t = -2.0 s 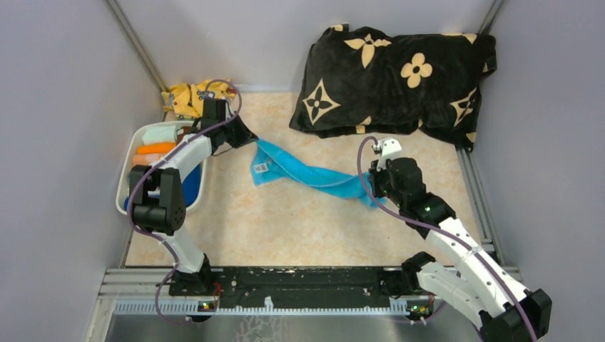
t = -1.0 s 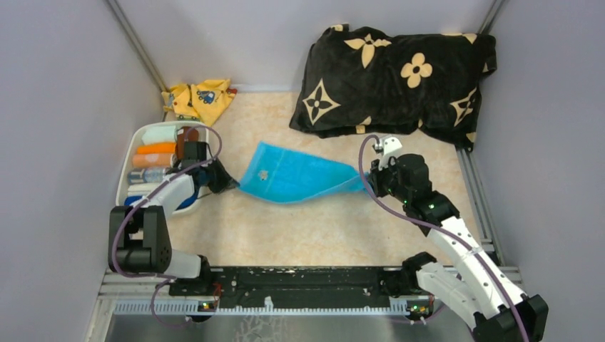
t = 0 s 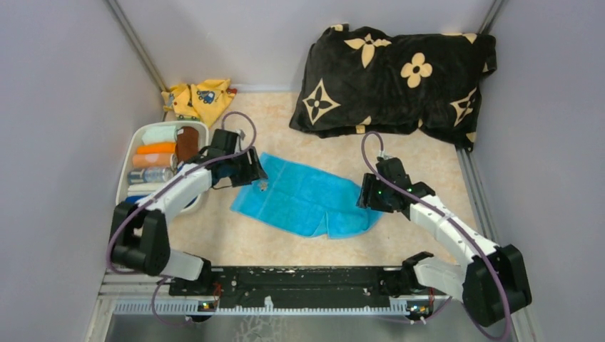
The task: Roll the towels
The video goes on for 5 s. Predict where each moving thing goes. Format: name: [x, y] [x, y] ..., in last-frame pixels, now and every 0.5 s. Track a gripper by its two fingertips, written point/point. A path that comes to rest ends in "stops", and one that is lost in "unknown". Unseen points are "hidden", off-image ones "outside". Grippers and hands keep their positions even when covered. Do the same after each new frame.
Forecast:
robot's left gripper: [250, 181]/[265, 177] [254, 188]/[267, 181] [251, 186]/[263, 177] [250, 186]/[262, 177] [243, 195]/[256, 186] [230, 165]/[246, 158] [225, 166]/[241, 162] [224, 168]/[240, 164] [225, 167]/[240, 163] [233, 164]/[242, 162] [239, 161]/[247, 161]
robot's right gripper: [359, 203]/[374, 206] [364, 186]/[381, 194] [358, 165]/[377, 170] [343, 212]/[361, 216] [363, 217]/[381, 228] [363, 173]/[386, 176] [370, 164]/[378, 162] [370, 168]/[376, 167] [375, 167]/[375, 167] stops

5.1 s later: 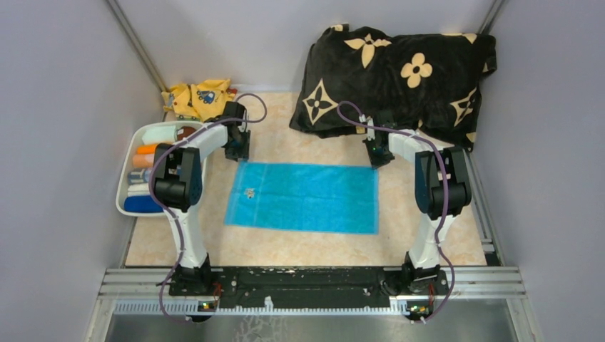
blue towel: [303, 197] [304, 198] [308, 192] [310, 184] [311, 184] [311, 190] [311, 196] stops
robot's left gripper: [239, 161]/[247, 161] [241, 166]/[242, 166] [245, 158]/[245, 158] [243, 148]/[243, 148] [240, 146]/[240, 146] [237, 176]/[237, 176] [235, 190]/[235, 190] [235, 198]/[235, 198] [234, 199]/[234, 199] [234, 201]/[234, 201] [229, 203]/[241, 198]
robot's right gripper: [375, 167]/[376, 167] [376, 167]/[376, 167] [377, 160]/[378, 160] [380, 150]/[381, 150] [387, 147]/[388, 147] [388, 176]/[389, 176] [387, 187]/[388, 187] [386, 198]/[387, 198] [385, 198]/[386, 198] [385, 196]/[387, 196] [377, 191]/[389, 191]

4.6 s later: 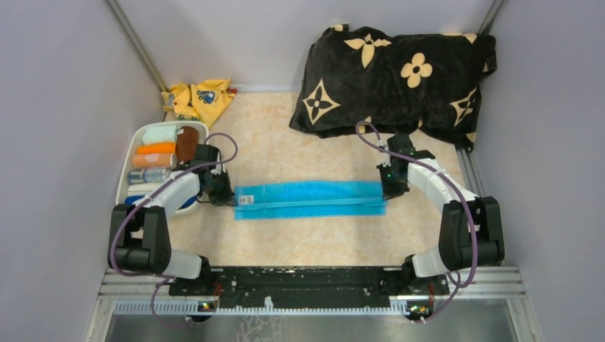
robot's left gripper: [235, 204]/[235, 204] [229, 203]/[241, 197] [230, 218]/[243, 210] [234, 214]/[242, 209] [237, 211]/[238, 210] [234, 209]/[234, 209] [240, 220]/[240, 220] [238, 206]/[244, 201] [254, 207]/[255, 206] [252, 189]/[256, 186] [240, 204]/[249, 199]
robot's right gripper: [385, 198]/[387, 198] [376, 189]/[389, 189] [374, 203]/[386, 206] [370, 196]/[380, 199] [370, 202]/[380, 206] [376, 200]/[385, 205] [377, 200]/[387, 205] [376, 178]/[385, 182] [378, 181]/[385, 185] [385, 173]/[391, 178] [368, 176]/[376, 179]

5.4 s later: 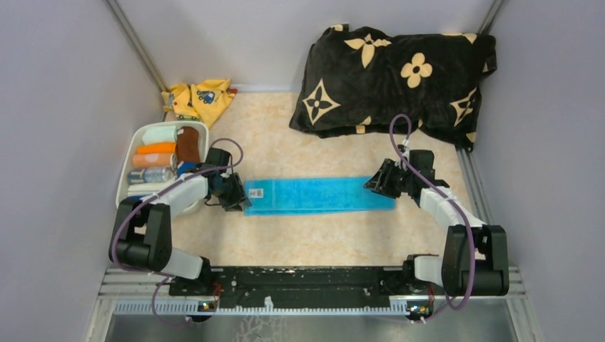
robot's left gripper: [243, 209]/[250, 205] [247, 202]/[255, 198] [248, 200]/[256, 198] [250, 199]/[258, 197] [251, 202]/[251, 202] [247, 201]/[247, 201] [248, 222]/[248, 222] [250, 212]/[250, 212] [249, 222]/[249, 222] [254, 238]/[255, 237] [248, 216]/[258, 214]
robot's right gripper: [364, 186]/[372, 189] [364, 187]/[371, 190] [359, 188]/[366, 191] [354, 192]/[361, 194] [345, 199]/[352, 201] [358, 198]/[367, 200] [364, 197]/[373, 200] [365, 196]/[374, 200] [366, 196]/[375, 200] [367, 194]/[376, 197] [359, 185]/[369, 187]

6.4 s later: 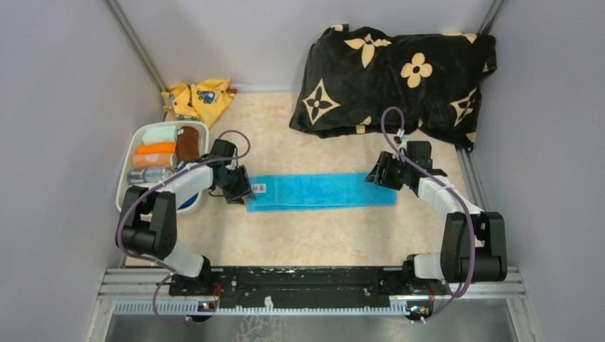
robot's left gripper: [245, 202]/[255, 198] [248, 196]/[257, 192] [254, 194]/[256, 193] [253, 184]/[253, 184] [250, 218]/[250, 218] [249, 223]/[249, 223] [244, 213]/[250, 209] [255, 181]/[258, 180] [255, 187]/[255, 186] [242, 179]/[252, 175] [237, 189]/[250, 185]
robot's right gripper: [366, 179]/[377, 182] [365, 180]/[375, 182] [370, 180]/[381, 184] [378, 189]/[389, 193] [378, 188]/[389, 192] [381, 185]/[393, 190] [379, 182]/[390, 186] [370, 169]/[380, 173] [371, 170]/[380, 174] [387, 172]/[399, 176] [385, 184]/[396, 185]

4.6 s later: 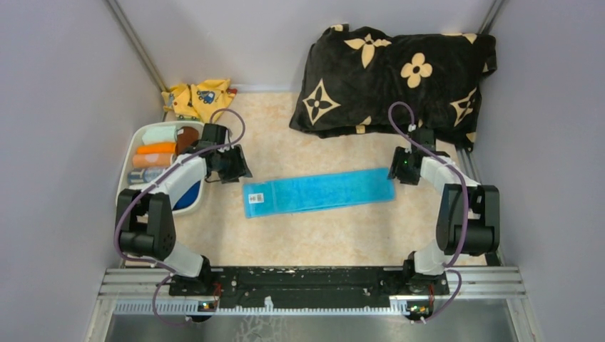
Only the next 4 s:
blue towel: [319, 192] [319, 192] [342, 188] [334, 188] [319, 188] [314, 190] stops
robot's left gripper: [239, 180]/[251, 175] [237, 189]/[250, 185] [243, 188]/[256, 184] [270, 193]/[279, 188] [276, 194]/[278, 192] [278, 194]/[279, 193] [274, 194]/[278, 192] [261, 188]/[271, 184] [281, 198]/[284, 196]
robot's right gripper: [389, 178]/[400, 181] [387, 184]/[394, 185] [412, 182]/[413, 182] [380, 171]/[380, 171] [307, 175]/[308, 175] [286, 184]/[287, 184] [279, 187]/[286, 187] [314, 171]/[322, 172] [335, 193]/[340, 195]

